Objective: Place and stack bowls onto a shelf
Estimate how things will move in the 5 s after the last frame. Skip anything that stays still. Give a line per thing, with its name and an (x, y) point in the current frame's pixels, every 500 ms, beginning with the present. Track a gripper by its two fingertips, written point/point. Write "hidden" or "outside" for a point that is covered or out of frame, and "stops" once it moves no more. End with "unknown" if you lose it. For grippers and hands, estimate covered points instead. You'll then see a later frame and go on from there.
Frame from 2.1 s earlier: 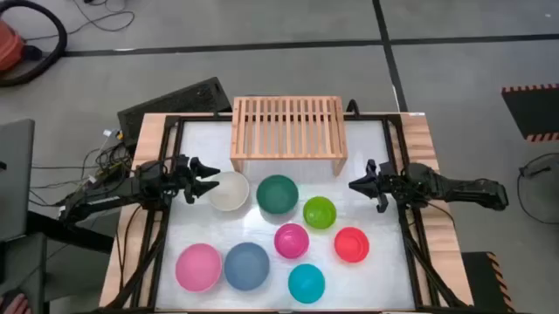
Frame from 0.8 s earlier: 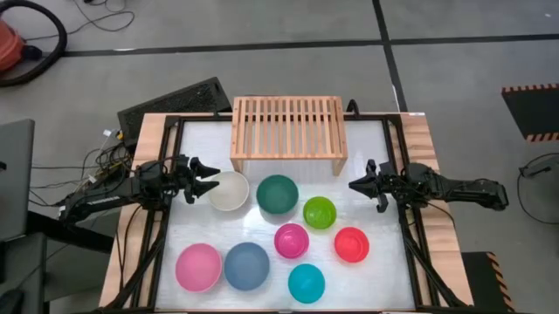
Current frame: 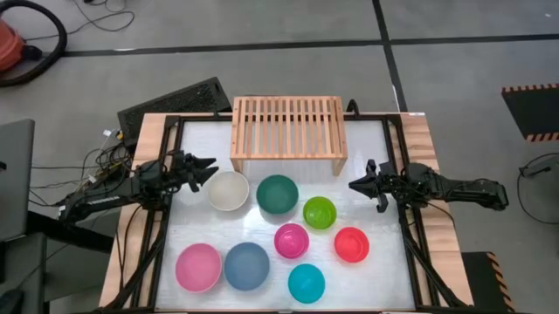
small magenta bowl: (292, 241) (292, 241) (292, 241) (292, 241) (292, 241) (292, 241) (292, 241) (292, 241) (293, 241) (298, 241) (303, 238)
robot's left gripper: (217, 160)/(219, 167) (217, 161)/(218, 164) (217, 162)/(212, 159) (195, 121)/(184, 126) (261, 190)/(260, 204) (267, 215)/(261, 234) (283, 226)/(270, 239) (292, 225)/(277, 235) (290, 230)/(275, 239) (289, 234)/(279, 239) (292, 237)/(288, 239)

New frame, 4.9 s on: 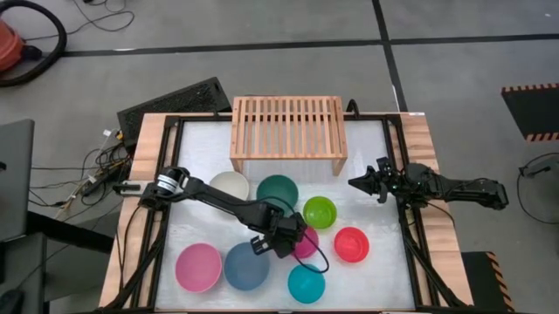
small magenta bowl: (301, 241) (306, 227) (304, 215) (307, 177) (315, 131) (314, 103) (306, 88) (309, 101) (309, 104) stops
lime green bowl: (320, 213) (328, 201) stops
robot's left gripper: (288, 240)/(285, 242) (292, 235)/(292, 235) (290, 230)/(290, 230) (301, 196)/(301, 196) (305, 137)/(305, 137) (324, 111)/(324, 111) (311, 99)/(311, 99) (314, 113)/(314, 113) (314, 117)/(314, 117) (321, 110)/(322, 118) (294, 77)/(299, 88)
robot's right gripper: (349, 182)/(349, 182) (349, 183)/(349, 182) (349, 183)/(349, 182) (349, 182)/(349, 182) (350, 181)/(349, 181) (382, 160)/(379, 159) (408, 138)/(406, 136) (385, 143)/(383, 141) (384, 143)/(383, 142) (383, 144)/(382, 143) (359, 140)/(360, 139)

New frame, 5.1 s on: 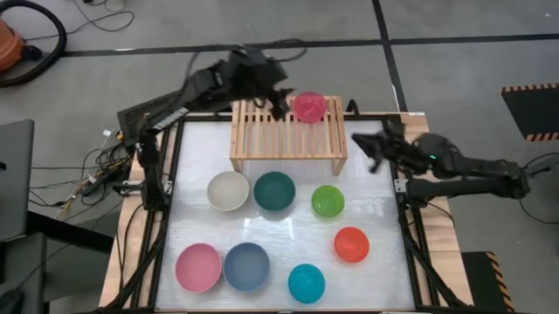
small magenta bowl: (309, 107) (309, 107) (309, 107) (309, 107) (311, 107) (314, 106) (320, 105) stops
robot's left gripper: (287, 76)/(292, 87) (266, 80)/(273, 90) (267, 79)/(274, 88) (267, 78)/(274, 88) (267, 78)/(274, 88) (267, 78)/(274, 88) (268, 78)/(274, 87) (281, 106)/(285, 116) (329, 179)/(324, 190) (325, 211)/(319, 219) (321, 210)/(320, 211)
robot's right gripper: (354, 135)/(355, 133) (328, 94)/(329, 93) (318, 111)/(318, 111) (329, 103)/(329, 103) (320, 105)/(320, 105) (326, 103)/(326, 103) (330, 103)/(330, 102) (359, 101)/(361, 99) (395, 112)/(398, 110) (397, 122)/(399, 120) (395, 128)/(397, 126)

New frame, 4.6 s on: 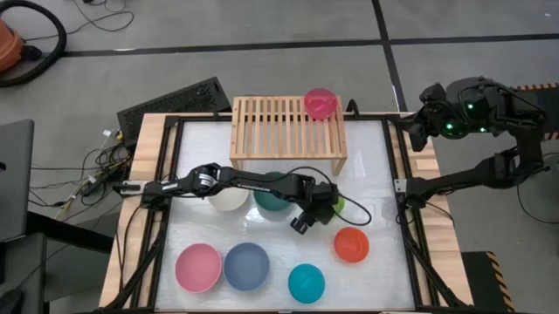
lime green bowl: (328, 201) (328, 190) (328, 179) (326, 159) (322, 126) (321, 103) (319, 90) (318, 90) (319, 95) (320, 99) (321, 102)
robot's left gripper: (324, 211)/(318, 219) (320, 210)/(320, 210) (324, 209)/(324, 209) (320, 163)/(320, 163) (322, 138)/(322, 138) (324, 107)/(324, 107) (321, 102)/(321, 102) (321, 109)/(321, 109) (320, 112)/(320, 112) (320, 109)/(320, 113) (324, 96)/(324, 104)
robot's right gripper: (396, 124)/(398, 122) (395, 129)/(397, 127) (398, 130)/(399, 127) (401, 127)/(403, 125) (401, 126)/(403, 124) (402, 123)/(404, 120) (403, 120)/(405, 118) (404, 117)/(406, 115) stops

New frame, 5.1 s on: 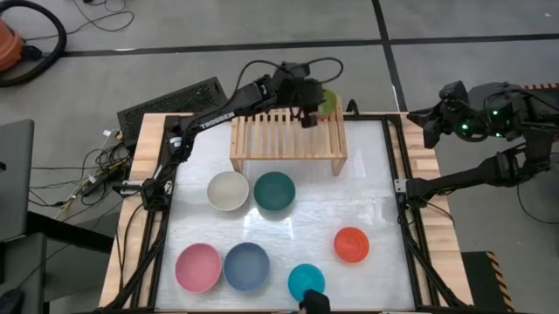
red-orange bowl: (351, 244) (351, 244) (351, 244) (351, 244) (351, 244) (351, 244) (352, 235) (355, 212) (358, 189) (330, 117) (321, 85)
robot's left gripper: (325, 92)/(326, 99) (335, 116)/(335, 117) (338, 166)/(337, 170) (334, 220)/(326, 229) (339, 242)/(330, 249) (348, 253)/(338, 259) (345, 254)/(336, 259) (338, 251)/(338, 251) (352, 222)/(352, 222) (330, 136)/(330, 136) (327, 101)/(327, 101)

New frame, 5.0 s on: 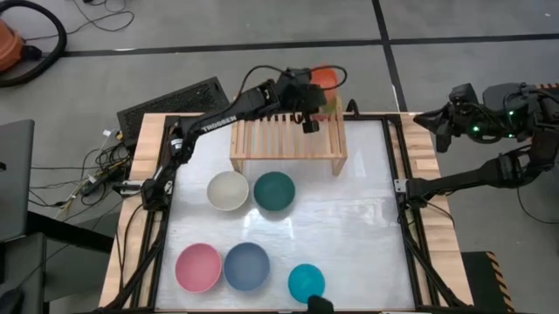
red-orange bowl: (321, 85) (321, 96) stops
robot's left gripper: (327, 101)/(327, 101) (327, 111)/(327, 111) (327, 111)/(327, 111) (326, 109)/(326, 114) (329, 84)/(332, 93) (315, 124)/(313, 132) (285, 215)/(282, 224) (286, 253)/(280, 260) (301, 273)/(290, 284) (299, 298)/(286, 305) (305, 292)/(294, 299)

